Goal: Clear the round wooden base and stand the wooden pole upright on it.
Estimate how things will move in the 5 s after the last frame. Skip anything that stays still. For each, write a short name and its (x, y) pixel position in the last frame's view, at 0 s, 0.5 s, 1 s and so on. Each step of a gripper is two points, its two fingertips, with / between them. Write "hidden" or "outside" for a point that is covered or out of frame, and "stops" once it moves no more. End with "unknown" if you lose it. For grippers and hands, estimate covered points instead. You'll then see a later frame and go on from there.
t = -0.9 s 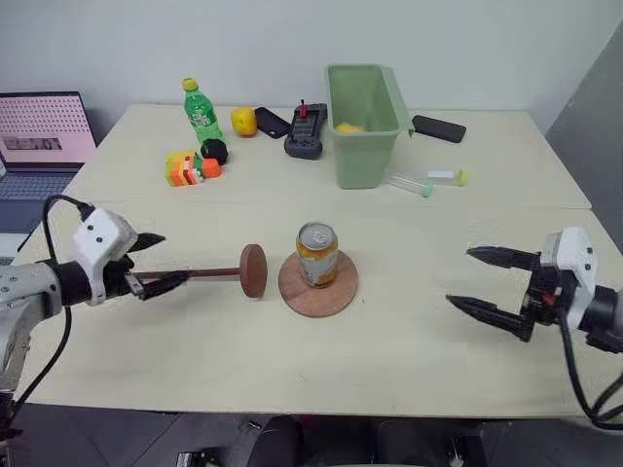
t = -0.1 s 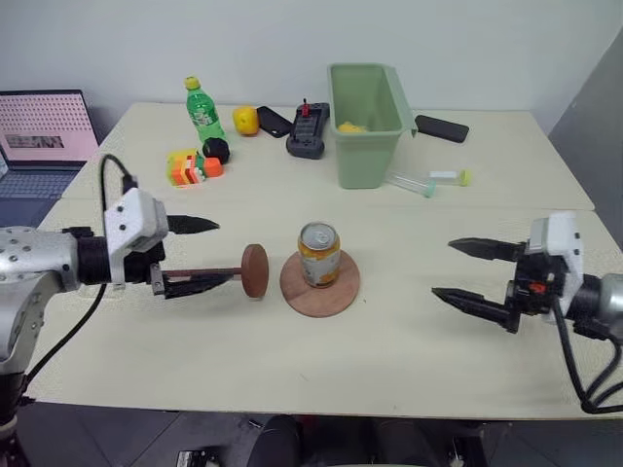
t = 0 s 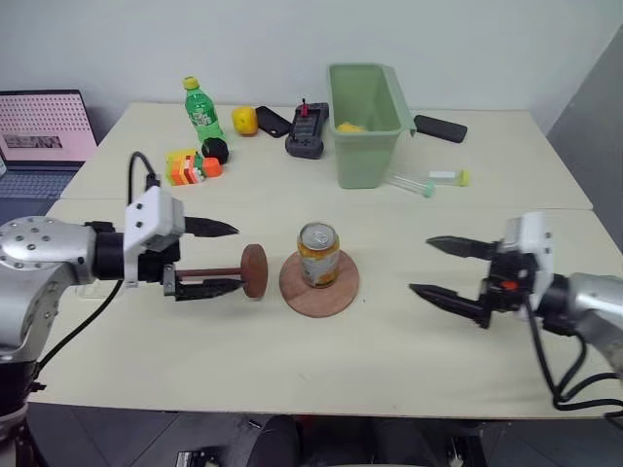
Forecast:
orange and white drink can: (318, 255) (318, 255) (316, 255) (348, 256) (433, 258) (517, 259) (558, 264) (561, 266) hidden (561, 266) (561, 266)
left gripper: (239, 232)/(247, 282) (251, 247)/(254, 300) (258, 252)/(260, 305) (282, 246)/(286, 298) (338, 237)/(344, 286) (394, 228)/(401, 274) (400, 211)/(409, 257) (257, 186)/(272, 231) (216, 228)/(217, 272) (210, 257)/(215, 292) (213, 264)/(217, 290)
right gripper: (425, 240)/(408, 285) (365, 240)/(345, 277) (324, 242)/(303, 272) (347, 245)/(324, 269) (434, 245)/(405, 260) (521, 245)/(486, 252) (602, 204)/(544, 206) (471, 188)/(435, 229) (378, 227)/(366, 282) (355, 256)/(349, 316) (352, 262)/(346, 325)

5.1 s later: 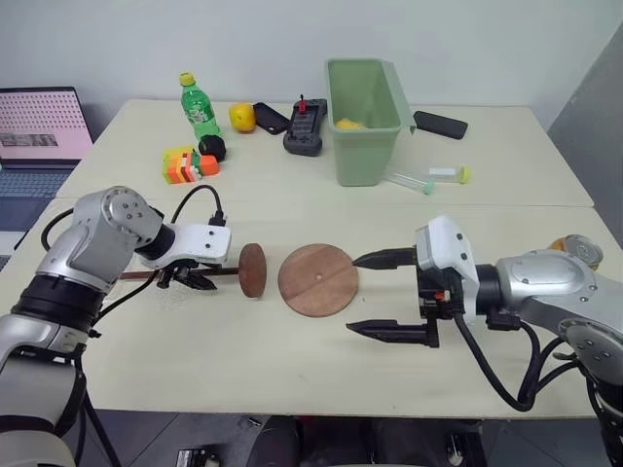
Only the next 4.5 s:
wooden pole with round top: (210, 272) (206, 260) (279, 123) (309, 169) (327, 176) (334, 182) (318, 189) (312, 194) (316, 194) (319, 195)
left gripper: (214, 265)/(217, 289) (215, 256)/(216, 268) (290, 134)/(293, 142) (318, 176)/(324, 183) (335, 185)/(341, 193) (342, 190)/(348, 197) (327, 200)/(334, 208) (322, 205)/(328, 213) (300, 224)/(307, 242) (278, 242)/(286, 271)
right gripper: (351, 263)/(346, 326) (352, 267)/(349, 329) (378, 266)/(367, 323) (371, 270)/(354, 320) (363, 267)/(348, 317) (369, 270)/(353, 320) (371, 273)/(354, 323) (369, 269)/(351, 318) (380, 264)/(364, 313) (392, 260)/(376, 308)

